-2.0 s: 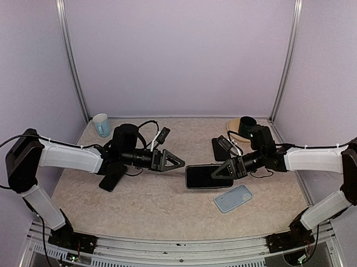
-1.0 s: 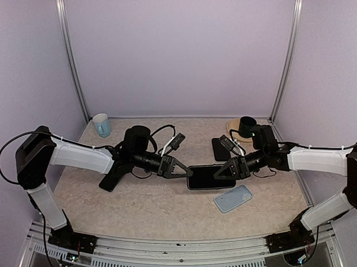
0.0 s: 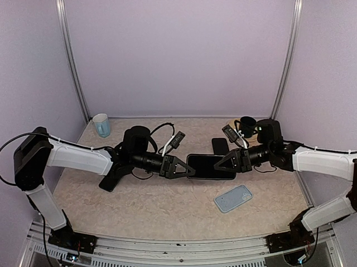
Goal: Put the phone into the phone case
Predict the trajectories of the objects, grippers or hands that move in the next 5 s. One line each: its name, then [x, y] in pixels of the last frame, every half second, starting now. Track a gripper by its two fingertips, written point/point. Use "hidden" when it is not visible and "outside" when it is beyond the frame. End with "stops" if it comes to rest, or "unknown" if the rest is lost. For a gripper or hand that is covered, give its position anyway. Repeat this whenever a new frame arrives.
black phone in dark case: [211, 167] [211, 165] [212, 167] [211, 168] [205, 160] [200, 154] [198, 151] [195, 149] [194, 148] [195, 149] [196, 153]
robot's left gripper: [192, 172]/[195, 173] [194, 173]/[195, 173] [194, 172]/[196, 173] [199, 170]/[199, 171] [192, 167]/[192, 167] [188, 158]/[189, 158] [185, 157]/[186, 157] [183, 156]/[184, 155] [183, 154]/[184, 153] [184, 158]/[185, 154] [176, 139]/[188, 146]
robot's right gripper: [215, 166]/[214, 166] [215, 165]/[215, 165] [216, 167]/[215, 166] [216, 168]/[215, 168] [216, 168]/[213, 167] [211, 159]/[211, 161] [204, 158]/[204, 159] [203, 152]/[204, 155] [205, 148]/[206, 149] [206, 149]/[206, 149] [208, 153]/[208, 154]

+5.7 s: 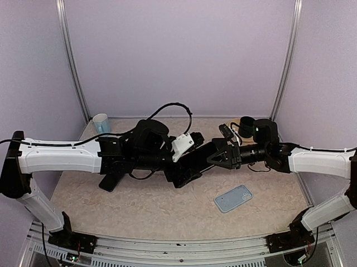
black phone in dark case: [196, 159] [195, 161] [194, 163] [194, 163] [194, 164] [192, 165] [189, 166] [183, 160] [179, 154] stops
robot's left gripper: [188, 151]/[201, 175] [187, 151]/[200, 175] [191, 152]/[204, 177] [193, 155]/[205, 179] [193, 156]/[204, 175] [193, 158]/[204, 176] [188, 156]/[202, 170] [178, 151]/[194, 158] [169, 152]/[186, 153] [171, 150]/[187, 147] [172, 151]/[188, 148]
robot's right gripper: [207, 160]/[208, 161] [205, 163]/[206, 164] [204, 165]/[204, 166] [203, 165]/[204, 165] [203, 165]/[204, 165] [202, 163]/[204, 166] [208, 150]/[214, 156] [217, 147]/[225, 154] [221, 148]/[229, 154] [222, 149]/[231, 155] [223, 151]/[232, 157]

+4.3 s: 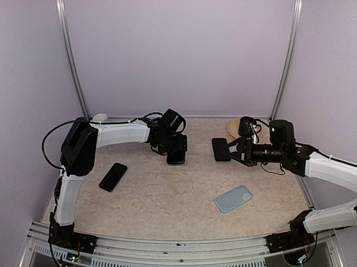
robot's left gripper: [170, 149]/[186, 148] [171, 151]/[187, 149] [174, 151]/[190, 148] [173, 151]/[189, 147] [175, 149]/[190, 146] [176, 149]/[190, 146] stops
robot's right gripper: [222, 149]/[231, 155] [223, 150]/[232, 156] [223, 152]/[232, 158] [223, 153]/[232, 159] [223, 154]/[232, 160] [223, 154]/[232, 160] [222, 155]/[232, 161] [222, 155]/[232, 161] [221, 155]/[231, 161] [222, 155]/[232, 161] [223, 156]/[234, 162]

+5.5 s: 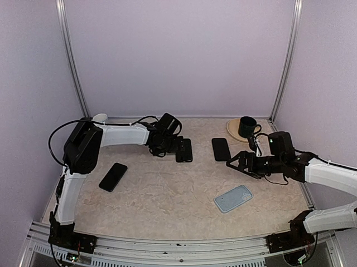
light blue phone case: [233, 199] [233, 199] [233, 199] [231, 197] [227, 195] [221, 192] [194, 185] [192, 189] stops
robot's left gripper: [162, 151]/[182, 148] [138, 156]/[159, 154] [123, 163]/[145, 161] [116, 166]/[138, 164] [107, 170]/[129, 168] [103, 170]/[125, 168] [101, 171]/[124, 171] [105, 161]/[126, 167] [107, 165]/[125, 173] [109, 167]/[127, 173] [111, 167]/[128, 173]
robot's right gripper: [227, 163]/[241, 169] [236, 171]/[250, 177] [245, 180]/[254, 184] [243, 187]/[251, 189] [242, 189]/[242, 189] [237, 187]/[238, 186] [206, 174]/[206, 174] [202, 177]/[203, 176] [201, 179]/[207, 174] [201, 173]/[211, 166] [201, 172]/[211, 165]

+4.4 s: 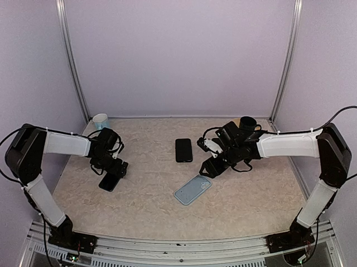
bare black phone: [113, 177] [113, 177] [113, 178] [113, 178] [112, 178] [112, 178] [113, 179] [113, 179] [119, 182] [130, 187] [149, 193]
robot's left gripper: [107, 167]/[125, 173] [111, 167]/[128, 173] [112, 168]/[126, 172] [116, 169]/[130, 173] [104, 167]/[123, 172] [105, 173]/[124, 178] [108, 173]/[126, 177] [109, 172]/[125, 176] [112, 172]/[126, 175] [129, 178]/[143, 184] [150, 184]/[163, 192]
robot's right gripper: [200, 174]/[209, 167] [201, 172]/[211, 165] [201, 172]/[211, 165] [201, 172]/[211, 166] [200, 173]/[210, 166] [200, 169]/[210, 163] [200, 169]/[210, 163] [200, 169]/[210, 163] [200, 169]/[210, 163] [197, 170]/[207, 165] [192, 174]/[202, 173]

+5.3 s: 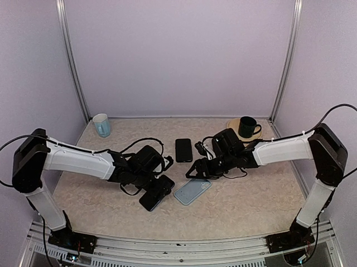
bare black phone: [157, 193] [163, 197] [168, 198] [172, 192] [176, 186] [187, 171] [192, 158] [187, 158] [186, 160] [181, 163] [172, 165]
robot's left gripper: [156, 183]/[170, 192] [166, 187]/[179, 198] [167, 188]/[180, 199] [167, 188]/[180, 200] [159, 174]/[178, 188] [152, 161]/[167, 164] [171, 165]/[179, 165] [180, 167]/[184, 166] [178, 166]/[180, 165] [178, 166]/[179, 166] [168, 167]/[168, 167]
robot's right gripper: [187, 176]/[197, 177] [177, 182]/[186, 184] [173, 192]/[179, 192] [175, 193]/[176, 193] [177, 189]/[178, 189] [201, 165]/[201, 165] [207, 154]/[207, 154] [201, 156]/[201, 156] [200, 159]/[200, 159] [200, 161]/[199, 161] [197, 161]/[200, 160]

